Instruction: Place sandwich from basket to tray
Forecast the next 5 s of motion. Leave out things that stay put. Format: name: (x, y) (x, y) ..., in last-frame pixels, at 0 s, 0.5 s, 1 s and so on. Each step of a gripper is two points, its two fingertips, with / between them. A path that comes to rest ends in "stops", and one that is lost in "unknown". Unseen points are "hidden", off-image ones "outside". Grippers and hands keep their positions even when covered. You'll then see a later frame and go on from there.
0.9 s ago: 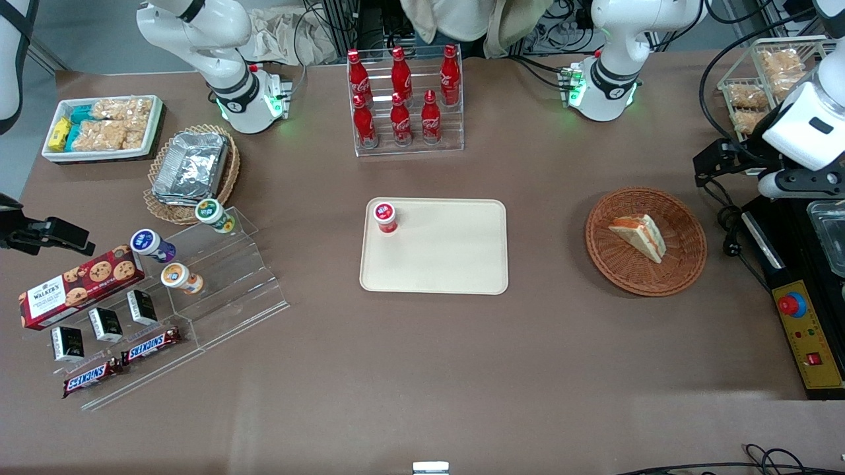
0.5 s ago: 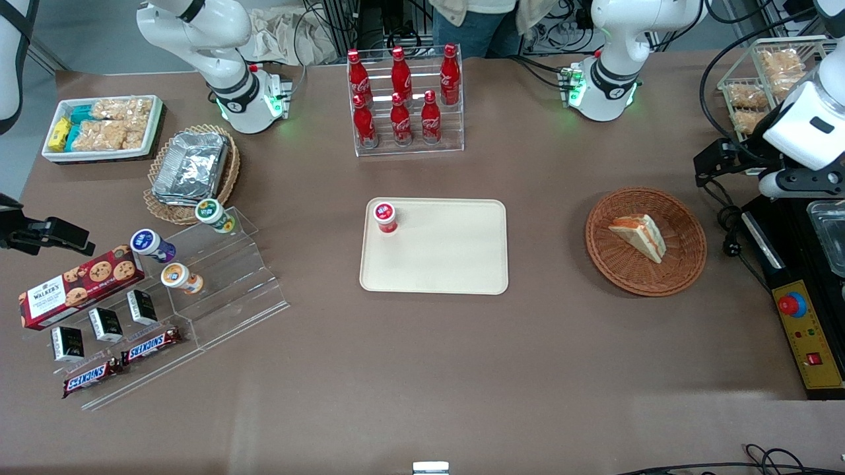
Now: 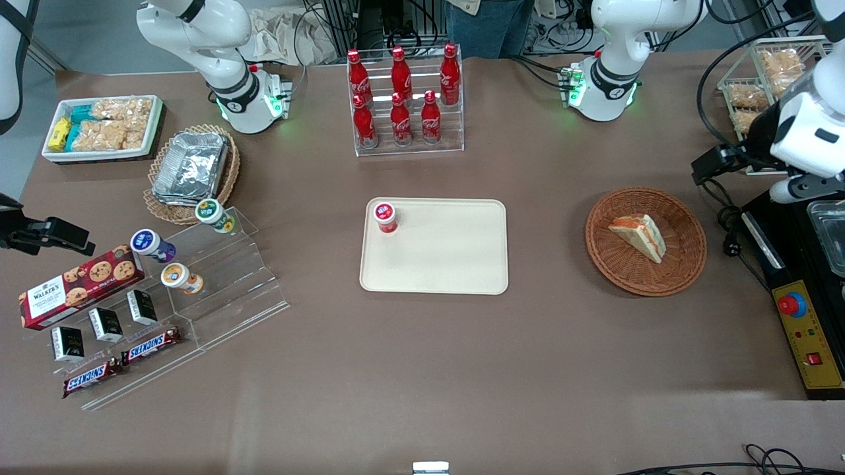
triangular sandwich: (640, 236) (640, 236) (640, 236) (640, 236) (640, 236) (639, 236) (628, 240) (596, 231) (527, 231) (494, 239) (486, 243)
gripper: (696, 182)/(748, 170) (663, 190)/(705, 166) (639, 208)/(668, 181) (628, 225)/(653, 198) (630, 232)/(654, 207) (640, 235)/(653, 220) (625, 236)/(636, 227) (598, 220)/(608, 215) (510, 207)/(521, 206) (476, 216)/(485, 216) (484, 221)/(493, 221)

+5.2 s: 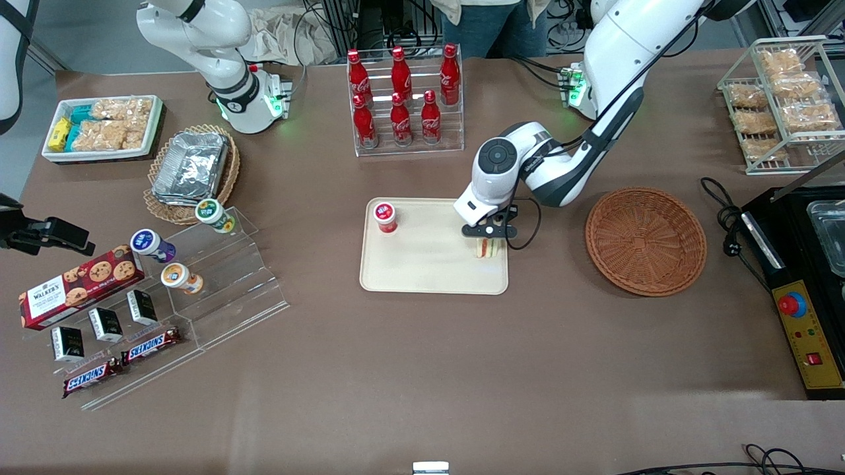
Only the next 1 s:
gripper: (483, 222)/(492, 222) (479, 224)/(498, 224) (482, 230)/(523, 221)

